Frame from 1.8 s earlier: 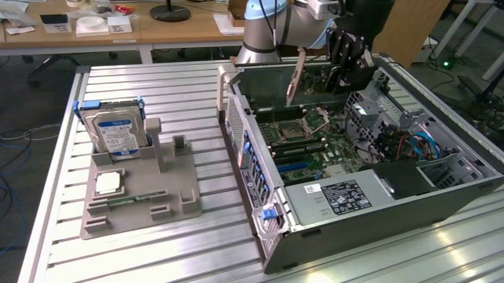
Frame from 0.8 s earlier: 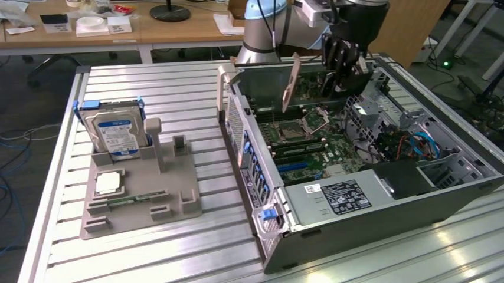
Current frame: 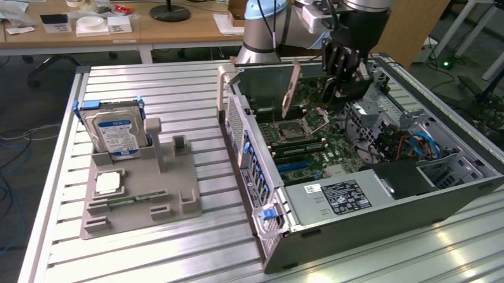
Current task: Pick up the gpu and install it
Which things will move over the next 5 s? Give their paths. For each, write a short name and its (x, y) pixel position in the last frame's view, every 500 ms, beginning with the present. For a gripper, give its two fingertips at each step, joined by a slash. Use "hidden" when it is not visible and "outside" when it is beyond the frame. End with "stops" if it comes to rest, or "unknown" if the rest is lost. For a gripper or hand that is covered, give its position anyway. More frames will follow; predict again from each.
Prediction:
graphics card with metal bracket: (327, 92) (324, 95) (320, 98) (317, 101) (314, 105) (313, 108) (312, 111) (310, 114) (309, 118) (309, 121) (308, 123)
gripper: (329, 96)/(333, 103) (324, 99)/(328, 105) (321, 103)/(325, 109) (319, 107)/(323, 114) (318, 110)/(322, 117) (318, 114)/(321, 120) (315, 116)/(319, 123) (313, 120)/(316, 126) (312, 124)/(316, 130) (311, 126)/(315, 133) (310, 128)/(313, 135)

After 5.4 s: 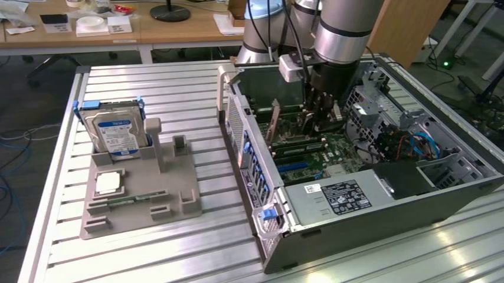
graphics card with metal bracket: (308, 124) (307, 126) (306, 128) (306, 128) (306, 129) (306, 129) (306, 129) (307, 130) (307, 132) stops
gripper: (310, 128)/(313, 135) (309, 131)/(312, 137) (308, 132)/(312, 139) (308, 132)/(311, 139) (307, 133)/(311, 139) (307, 133)/(311, 139) (307, 133)/(311, 140) (308, 134)/(311, 141) (307, 136)/(311, 142) stops

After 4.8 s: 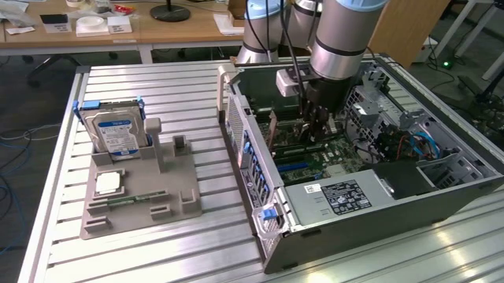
graphics card with metal bracket: (305, 134) (304, 137) (303, 140) (301, 142) (300, 143) (300, 144) (298, 146) (298, 148) stops
gripper: (306, 138)/(309, 144) (305, 141)/(309, 147) (304, 144)/(308, 150) (302, 145)/(306, 152) (302, 147)/(305, 154) (302, 149)/(305, 155) (300, 150)/(303, 156) (300, 151)/(303, 158) stops

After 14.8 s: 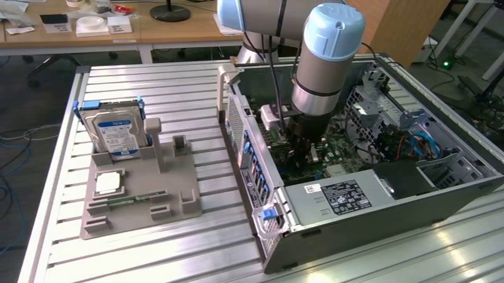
gripper: (293, 162)/(296, 169) (293, 163)/(296, 170) (292, 164)/(295, 170) (292, 164)/(295, 170) (292, 163)/(296, 171) (293, 160)/(297, 169) (295, 155)/(300, 164) (297, 150)/(302, 160) (299, 146)/(304, 155) (301, 143)/(306, 152) (301, 143)/(305, 151)

